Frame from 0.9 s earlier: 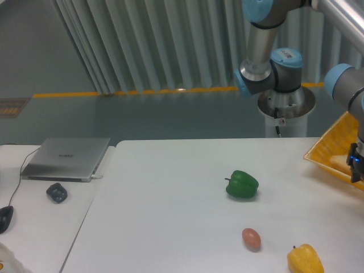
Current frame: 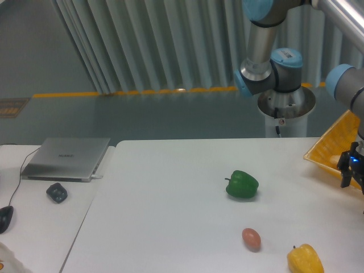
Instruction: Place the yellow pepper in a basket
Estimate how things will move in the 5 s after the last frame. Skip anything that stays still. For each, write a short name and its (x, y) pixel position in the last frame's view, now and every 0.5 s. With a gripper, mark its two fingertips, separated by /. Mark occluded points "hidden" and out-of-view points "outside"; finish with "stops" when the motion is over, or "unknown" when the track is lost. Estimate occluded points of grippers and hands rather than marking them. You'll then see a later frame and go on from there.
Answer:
yellow bell pepper: (305, 261) (305, 261) (305, 261) (305, 261) (305, 261) (305, 261) (305, 261) (305, 261) (305, 261) (306, 242) (334, 206)
gripper: outside/(346, 187) (363, 219)/(339, 197) (333, 239)/(330, 213) (302, 248)/(316, 225) (296, 265)/(315, 245) (301, 262)/(325, 243) (298, 265)/(322, 245) outside/(319, 254) (304, 267)/(311, 259) (302, 249)/(309, 241) (324, 209)/(330, 201)

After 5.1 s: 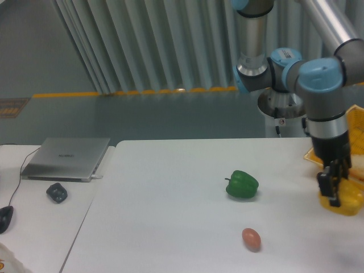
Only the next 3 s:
gripper: (337, 201)/(342, 193) outside outside outside outside outside outside

